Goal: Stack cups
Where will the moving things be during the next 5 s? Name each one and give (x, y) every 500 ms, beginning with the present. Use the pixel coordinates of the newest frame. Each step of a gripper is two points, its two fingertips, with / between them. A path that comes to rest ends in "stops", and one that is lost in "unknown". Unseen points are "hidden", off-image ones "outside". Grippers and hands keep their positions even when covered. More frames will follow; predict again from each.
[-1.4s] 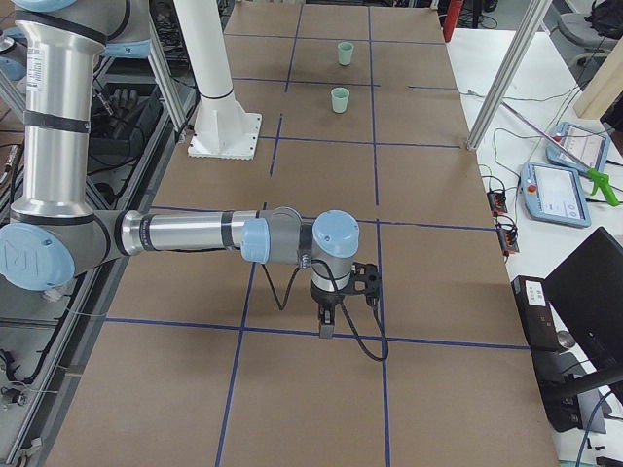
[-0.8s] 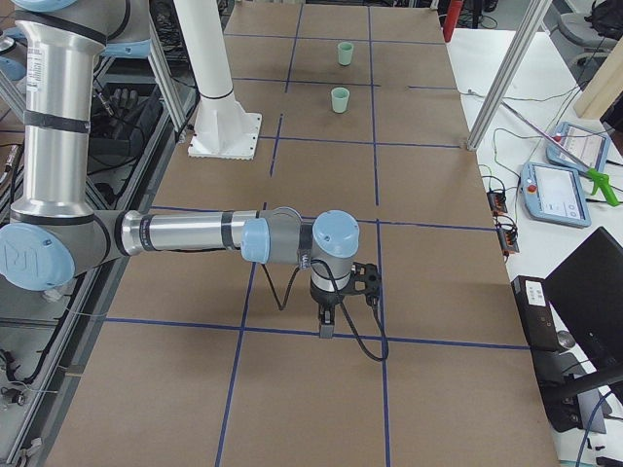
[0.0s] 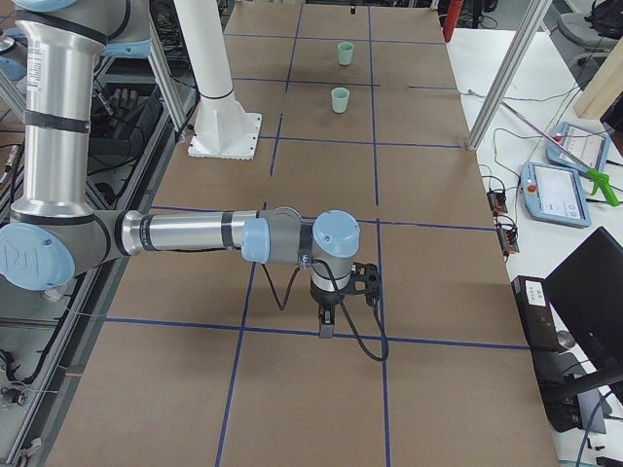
light green cup: (345, 54) (345, 54) (345, 54) (345, 54) (345, 54) (345, 54) (344, 51) (353, 52) (358, 63) (352, 77) (347, 82)
right gripper: (352, 14)/(352, 11) (354, 29)/(354, 26) (352, 37)/(352, 33) (348, 44)/(348, 40) (345, 50)/(345, 46) (345, 50)/(345, 48) (344, 48)/(344, 46) (352, 48)/(353, 46) (357, 58)/(358, 56) (350, 73)/(352, 71) (346, 77)/(347, 75)

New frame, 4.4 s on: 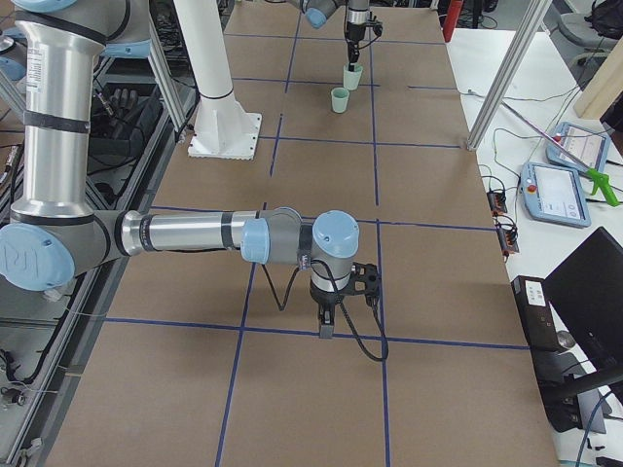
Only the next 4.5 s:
light green cup: (352, 77) (347, 81) (345, 87) (343, 93) stops
right gripper: (350, 72)/(352, 70) (346, 76)/(347, 74) (346, 75)/(347, 72) (347, 74)/(348, 70) (351, 57)/(352, 52) (357, 26)/(358, 22) outside outside outside outside

